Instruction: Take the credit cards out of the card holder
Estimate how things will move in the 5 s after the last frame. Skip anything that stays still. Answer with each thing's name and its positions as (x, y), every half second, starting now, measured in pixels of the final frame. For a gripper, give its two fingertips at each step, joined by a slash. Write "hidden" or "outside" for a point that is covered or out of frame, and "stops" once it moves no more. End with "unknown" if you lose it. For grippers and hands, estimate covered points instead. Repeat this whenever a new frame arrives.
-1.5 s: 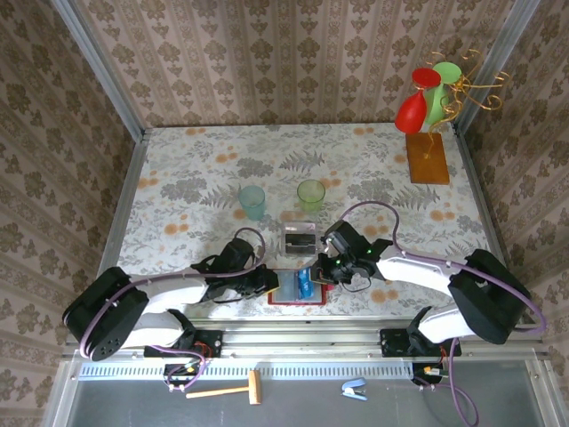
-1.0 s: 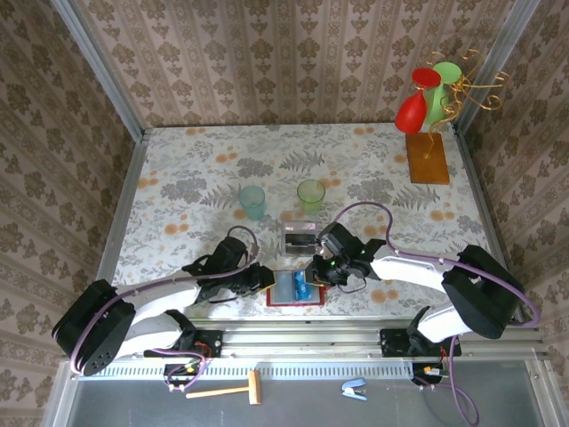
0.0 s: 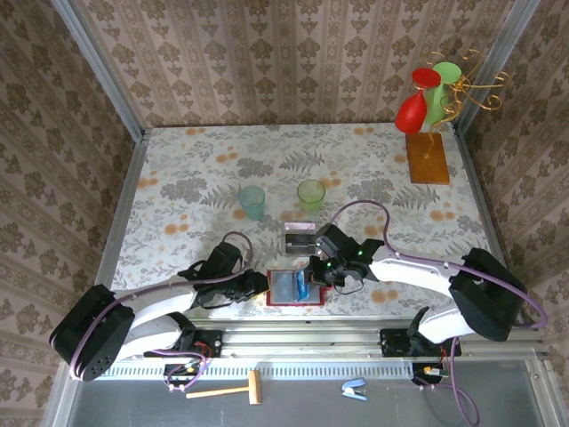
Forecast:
blue credit card: (302, 285) (311, 275) (321, 266) (317, 256) (310, 243) (305, 222) (303, 212) (302, 215) stops
robot's left gripper: (268, 288)/(272, 286) (274, 287)/(278, 285) (280, 287)/(284, 284) (274, 283)/(279, 280) (257, 267)/(262, 263) (254, 269)/(260, 265) (251, 267)/(257, 263) stops
robot's right gripper: (304, 283)/(305, 283) (310, 278)/(311, 278) (323, 266)/(323, 266) (320, 255)/(320, 255) (307, 242)/(307, 242) (305, 218)/(305, 218) (300, 206)/(300, 206) (299, 212)/(299, 212) (296, 210)/(296, 210) (296, 211)/(296, 211) (295, 216)/(295, 216)

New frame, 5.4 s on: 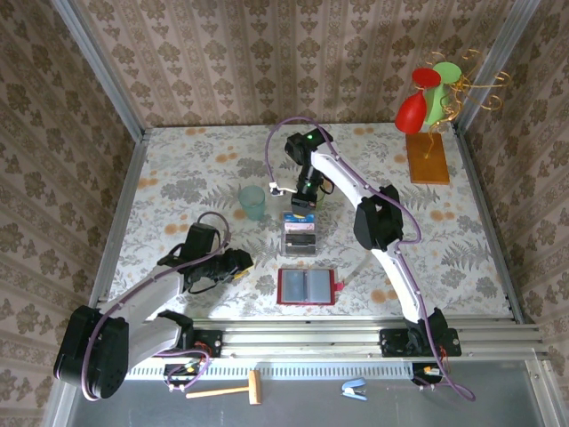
robot's left gripper: (249, 267)/(255, 261) (249, 266)/(256, 260) (258, 266)/(264, 262) (273, 273)/(278, 270) (281, 287)/(283, 286) (280, 282)/(284, 280) (284, 285)/(285, 285) (285, 287)/(286, 287) (284, 288)/(285, 287) (283, 287)/(284, 287) (277, 289)/(280, 287)
robot's right gripper: (296, 217)/(296, 216) (304, 216)/(305, 212) (310, 214)/(312, 209) (305, 238)/(310, 235) (300, 261)/(301, 261) (297, 269)/(299, 268) (297, 275)/(299, 275) (291, 281)/(295, 281) (293, 287)/(300, 288) stops

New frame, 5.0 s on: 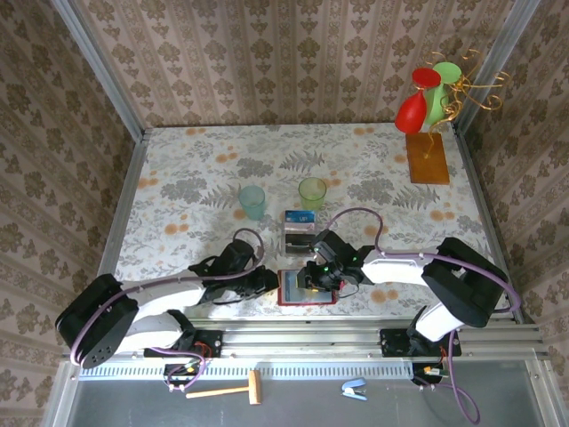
robot's left gripper: (279, 286)/(283, 283) (292, 284)/(299, 281) (294, 283)/(299, 281) (297, 282)/(302, 280) (308, 277)/(316, 274) (321, 281)/(331, 276) (321, 280)/(332, 276) (309, 279)/(319, 275) (289, 280)/(297, 276) (289, 281)/(296, 277) (287, 285)/(295, 281)
robot's right gripper: (297, 287)/(303, 288) (298, 286)/(303, 287) (299, 286)/(303, 287) (304, 281)/(310, 283) (327, 272)/(334, 275) (337, 274)/(345, 277) (336, 276)/(342, 278) (325, 279)/(330, 281) (308, 280)/(313, 281) (303, 284)/(308, 285) (297, 286)/(302, 287)

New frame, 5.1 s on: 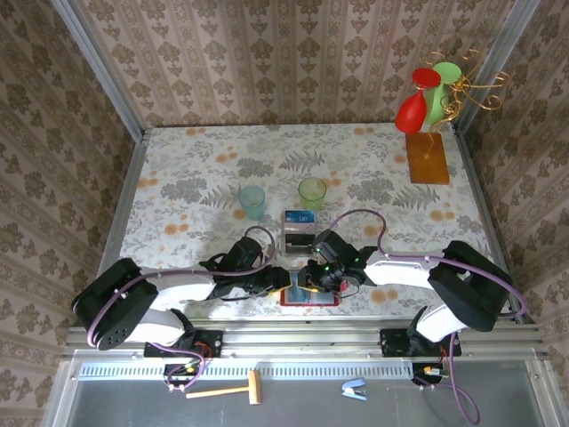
blue credit card: (299, 287) (299, 287) (299, 287) (300, 287) (299, 287) (298, 286) (297, 286) (297, 286) (298, 286) (303, 285) (310, 284)
robot's right gripper: (297, 286)/(302, 288) (299, 287)/(305, 288) (298, 284)/(305, 286) (301, 281)/(307, 283) (302, 281)/(308, 283) (303, 283)/(308, 285) (302, 283)/(307, 285) (301, 284)/(304, 285) (302, 282)/(303, 282) (311, 281)/(311, 281) (316, 282)/(316, 282)

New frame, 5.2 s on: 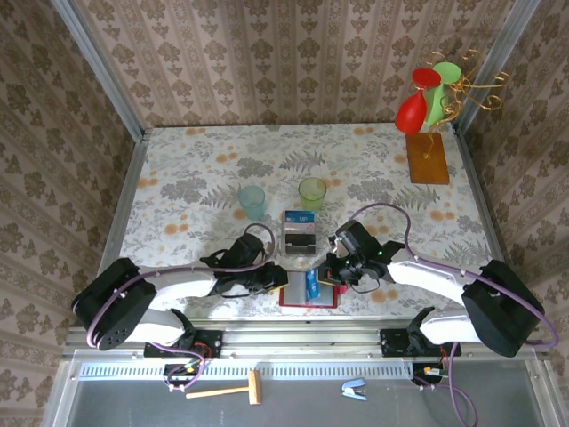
blue credit card: (312, 284) (315, 273) (318, 267) (315, 254) (308, 237) (303, 221) (303, 212) (303, 212) (301, 217) stops
robot's left gripper: (287, 282)/(292, 280) (281, 274)/(285, 272) (274, 271)/(279, 268) (268, 266)/(274, 262) (262, 259)/(267, 255) (254, 259)/(260, 255) (253, 262)/(259, 257) (251, 262)/(257, 257) (251, 262)/(257, 257) (244, 262)/(252, 256) (220, 252)/(238, 240)
robot's right gripper: (317, 279)/(317, 279) (315, 264)/(315, 264) (317, 262)/(317, 262) (314, 252)/(314, 252) (307, 231)/(307, 231) (300, 214)/(300, 214) (300, 207)/(300, 207) (299, 206)/(299, 206) (298, 213)/(298, 211) (299, 214)/(299, 209) (309, 219)/(316, 203)

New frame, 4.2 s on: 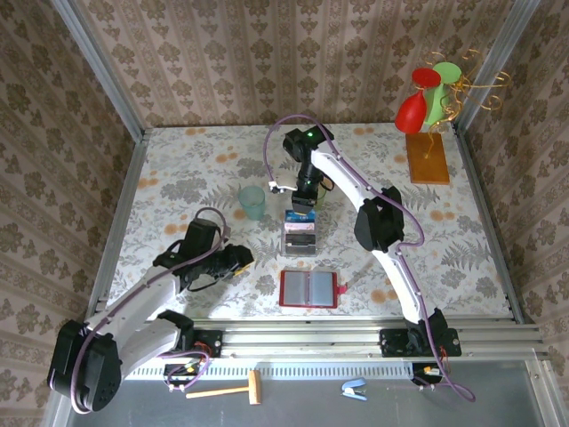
robot's left gripper: (250, 262)/(256, 257) (236, 257)/(247, 249) (209, 248)/(234, 235) (180, 229)/(209, 218) (161, 223)/(193, 218) (165, 201)/(195, 197) (172, 202)/(202, 200) stops
robot's right gripper: (298, 214)/(298, 210) (304, 215)/(306, 208) (312, 225)/(328, 201) (336, 217)/(361, 199) (365, 212)/(395, 206) (389, 195)/(420, 197) (377, 197)/(408, 196) stops

